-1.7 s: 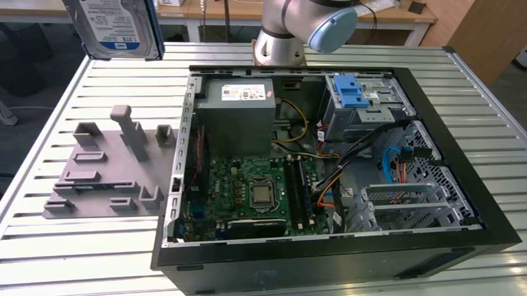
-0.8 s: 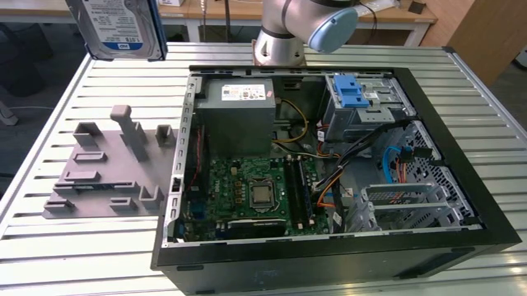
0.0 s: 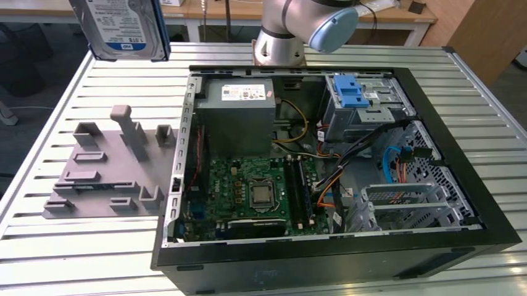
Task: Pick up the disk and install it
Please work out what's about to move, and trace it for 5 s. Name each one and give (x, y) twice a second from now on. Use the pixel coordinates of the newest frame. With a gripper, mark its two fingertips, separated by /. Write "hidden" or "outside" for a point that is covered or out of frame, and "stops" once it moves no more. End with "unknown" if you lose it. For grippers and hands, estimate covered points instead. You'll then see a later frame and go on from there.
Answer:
hard disk in blue caddy: (118, 11) (120, 11) (122, 11) (125, 12) (127, 12) (130, 12) (132, 12) (134, 12) (136, 13) (139, 13) (141, 13)

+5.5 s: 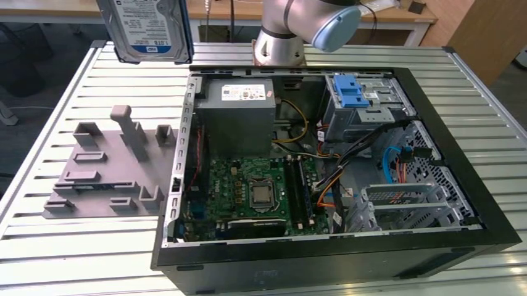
hard disk in blue caddy: (143, 13) (148, 14) (153, 15) (158, 16) (162, 17) (167, 17) (171, 17) (175, 17) (179, 17) (183, 17) (188, 18)

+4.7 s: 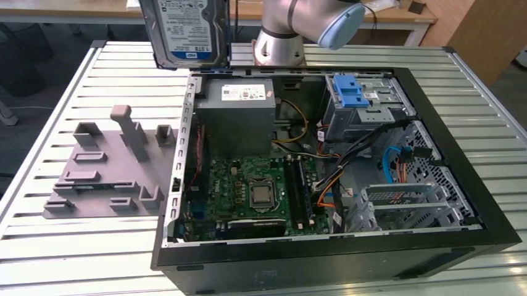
hard disk in blue caddy: (184, 17) (190, 18) (195, 18) (201, 19) (205, 21) (207, 21) (208, 21) (209, 21) stops
gripper: outside outside outside outside outside/(175, 0) outside/(176, 1) outside/(177, 1) outside/(179, 1) stops

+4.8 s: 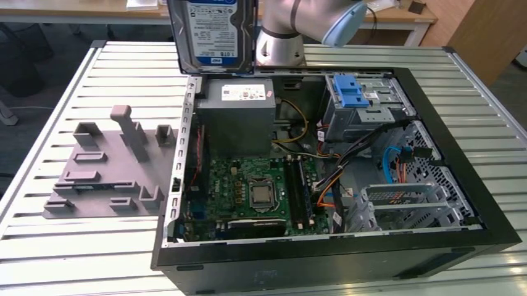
hard disk in blue caddy: (212, 21) (214, 22) (215, 22) (217, 24) (220, 26) (224, 28) (232, 30) (243, 30) (255, 31) (264, 34) (270, 38)
gripper: outside/(182, 2) outside/(183, 2) outside/(185, 3) outside/(186, 5) outside/(188, 7) outside/(191, 9) (200, 1)/(198, 12) (212, 1)/(211, 13) (225, 2)/(224, 13) (234, 4)/(234, 15) (240, 9)/(239, 20)

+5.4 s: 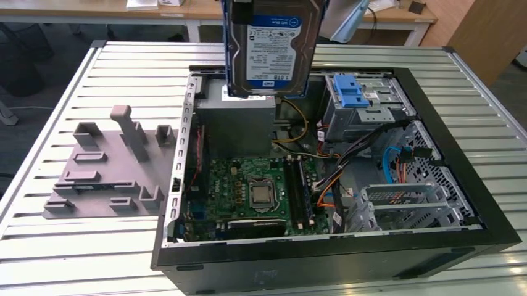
hard disk in blue caddy: (273, 42) (275, 44) (278, 46) (281, 49) (284, 51) (287, 53) (291, 54) (295, 58) (298, 61) (303, 68) (308, 75)
gripper: (242, 12)/(242, 24) (245, 15)/(245, 27) (247, 16)/(247, 29) (250, 19)/(251, 32) (253, 23)/(254, 36) (256, 25)/(257, 38) (260, 26)/(261, 39) (264, 27)/(265, 41) (266, 31)/(267, 45) (267, 37)/(269, 52) (269, 47)/(271, 63)

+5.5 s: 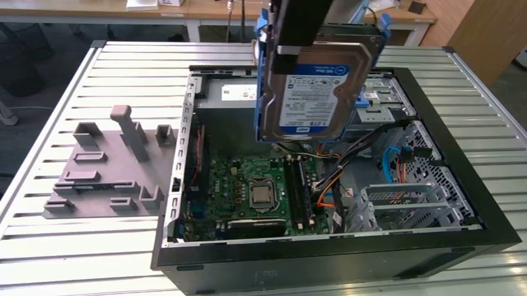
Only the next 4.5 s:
hard disk in blue caddy: (314, 83) (331, 87) (341, 94) (348, 104) (357, 114) (372, 119) (384, 126) (395, 132) (406, 139) (415, 141)
gripper: (278, 56)/(280, 73) (297, 60)/(300, 76) (306, 65)/(310, 82) (312, 76)/(316, 94) (319, 88)/(324, 107) (332, 95)/(338, 115) (353, 97)/(361, 117) (363, 103)/(371, 123) (371, 117)/(379, 138) (387, 121)/(396, 142)

